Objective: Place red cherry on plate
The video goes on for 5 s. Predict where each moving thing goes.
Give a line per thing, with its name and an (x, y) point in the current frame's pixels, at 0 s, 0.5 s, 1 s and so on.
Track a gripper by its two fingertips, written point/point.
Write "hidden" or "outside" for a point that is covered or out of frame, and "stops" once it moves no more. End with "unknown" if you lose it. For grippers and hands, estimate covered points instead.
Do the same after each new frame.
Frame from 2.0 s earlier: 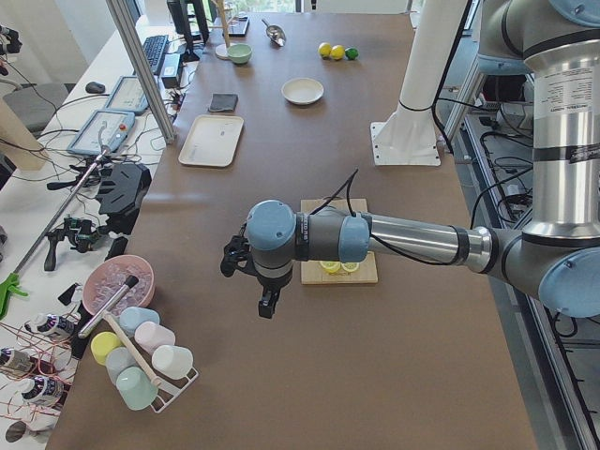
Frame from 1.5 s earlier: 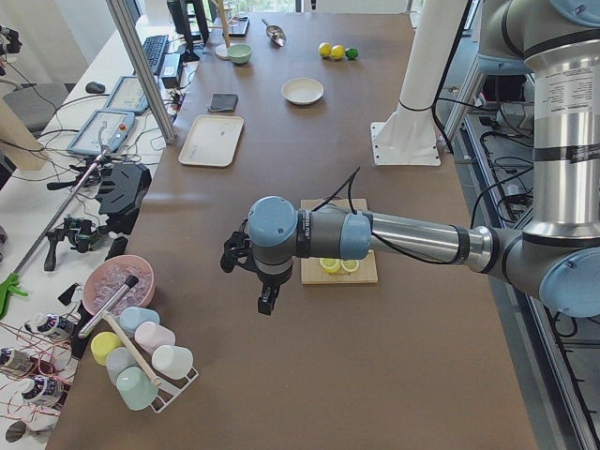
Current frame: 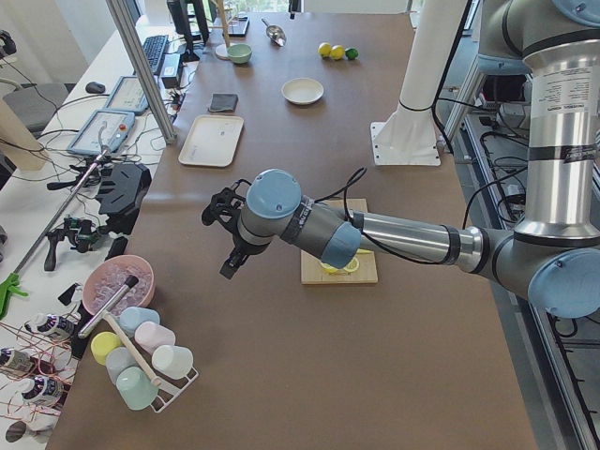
cream round plate: (303, 91) (303, 91) (303, 91) (302, 94) (298, 103) (295, 112) (296, 132) (296, 145) (295, 148) stops
robot's left gripper: (230, 271)/(251, 243) (237, 255)/(255, 228) (238, 252)/(256, 225) (238, 252)/(256, 225) (238, 252)/(256, 225) (237, 251)/(255, 224) (236, 252)/(253, 225) (235, 253)/(253, 226) (241, 245)/(254, 216) (267, 223)/(274, 196) (298, 224)/(304, 201)
robot's right gripper: (293, 22)/(291, 16) (291, 56)/(291, 49) (298, 79)/(299, 74) (304, 88)/(305, 85) (306, 87)/(306, 86) (301, 99)/(301, 99) (305, 119)/(305, 119) (303, 135)/(303, 135) (293, 129)/(297, 124) (282, 93)/(287, 84) (280, 53)/(281, 43)

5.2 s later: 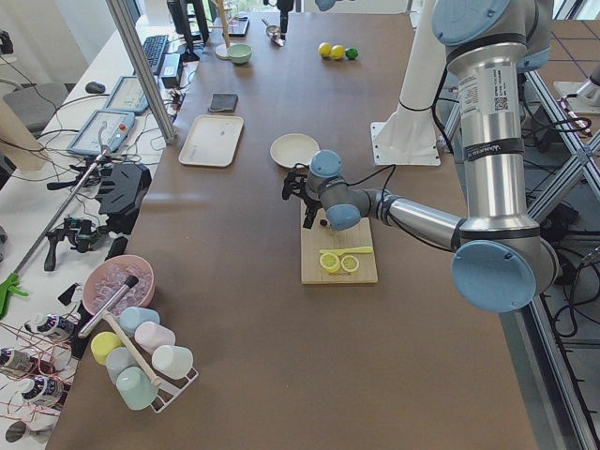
pair of dark red cherries: (328, 223) (328, 223) (328, 223) (328, 223) (317, 197) (305, 171) (297, 153) (295, 153) stops
robot's left gripper: (306, 226)/(312, 204) (318, 230)/(322, 216) (321, 228)/(325, 219) (322, 226)/(324, 221) (319, 213)/(320, 211) (300, 177)/(301, 175) (290, 151)/(290, 149) (289, 150)/(291, 141) (286, 151)/(289, 133) (264, 143)/(269, 124) (224, 171)/(238, 151)
robot's right gripper: (283, 42)/(282, 33) (288, 27)/(286, 18) (288, 26)/(286, 18) (288, 26)/(286, 18) (292, 24)/(290, 16) (300, 20)/(300, 11) (303, 20)/(303, 11) (304, 20)/(304, 11) stops

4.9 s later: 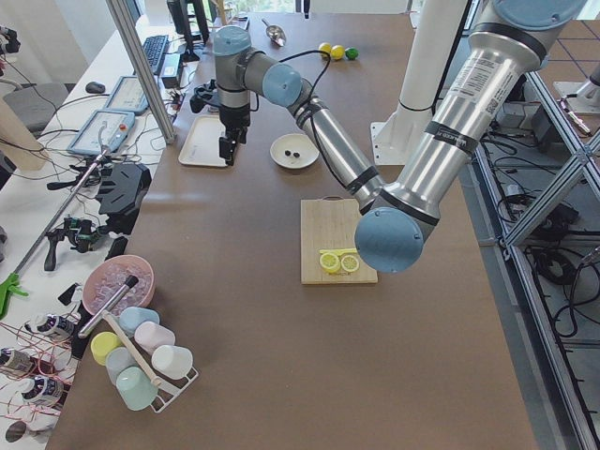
robot's left gripper: (231, 163)/(243, 143) (210, 223)/(231, 198) (229, 321)/(248, 287) (248, 345)/(260, 309) (254, 341)/(259, 304) (255, 336)/(261, 300) (258, 335)/(264, 298) stops

